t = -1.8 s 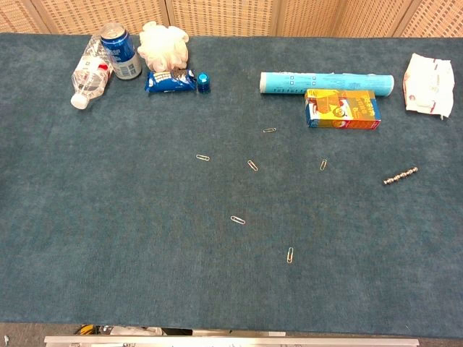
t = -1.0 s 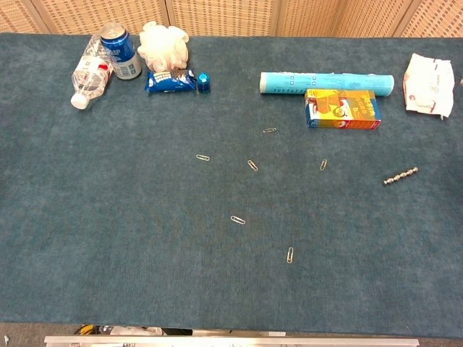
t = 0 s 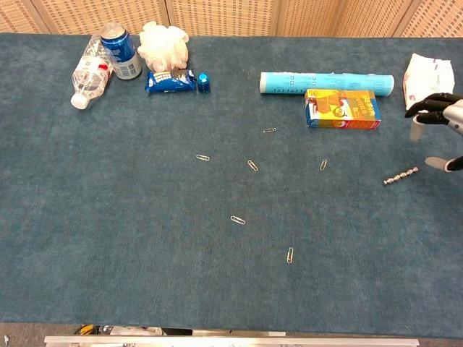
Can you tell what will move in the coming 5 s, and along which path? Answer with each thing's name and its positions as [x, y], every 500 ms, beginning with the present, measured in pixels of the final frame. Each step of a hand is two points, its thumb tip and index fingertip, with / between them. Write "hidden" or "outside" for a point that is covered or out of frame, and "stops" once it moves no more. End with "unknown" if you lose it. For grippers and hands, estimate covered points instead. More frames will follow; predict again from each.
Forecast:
five-fingered robot hand: [426, 160]/[415, 140] [418, 176]/[405, 156] [410, 182]/[397, 165] [404, 186]/[392, 171] [400, 186]/[389, 174] [397, 187]/[387, 176] [394, 187]/[386, 177] [392, 188]/[385, 179] stops

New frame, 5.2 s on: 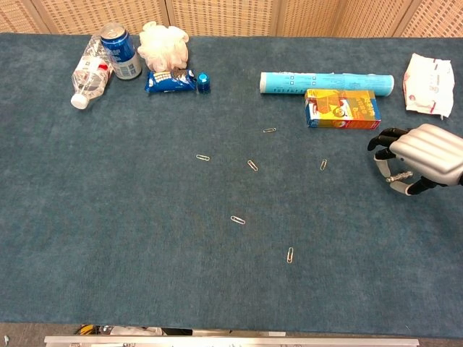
silver beaded magnetic rod: [399, 176] [388, 172] [370, 159] [346, 156] [332, 159] [318, 149] [290, 149] [269, 153] [263, 156] stops
metal paper clip: [323, 165] [323, 165] [323, 165] [323, 165] [324, 165] [310, 157] [282, 158] [263, 162] [257, 165] stops
five-fingered robot hand: [391, 184]/[388, 176] [387, 176]/[383, 169] [370, 162]/[368, 154] [348, 157]/[345, 150] [335, 159]/[332, 152] [320, 150]/[317, 143] [292, 149]/[289, 142] [271, 153]/[268, 146] [265, 156]/[261, 149] stops

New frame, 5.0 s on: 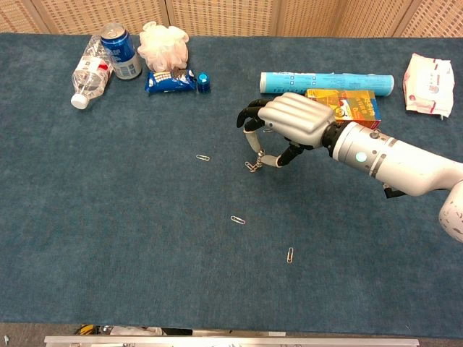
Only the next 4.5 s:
silver beaded magnetic rod: [260, 158] [265, 154] [301, 147] [338, 147] [369, 149] [375, 151] [377, 152] [371, 159] [360, 164] [360, 164]
metal paper clip: [255, 168] [258, 163] [294, 155] [331, 155] [360, 157] [366, 160] [367, 162] [370, 171] [367, 178] [367, 178]
metal paper clip: [250, 167] [253, 163] [289, 154] [324, 154] [354, 156] [360, 158] [361, 161] [367, 170] [369, 177] [369, 177]
five-fingered robot hand: [262, 158]/[258, 151] [267, 154]/[263, 147] [304, 147]/[300, 140] [342, 148]/[338, 141] [372, 149]/[368, 142] [378, 151]/[375, 144] [380, 153]/[376, 146] [384, 156]/[371, 140] [398, 150]/[375, 118] [416, 137]/[396, 99]

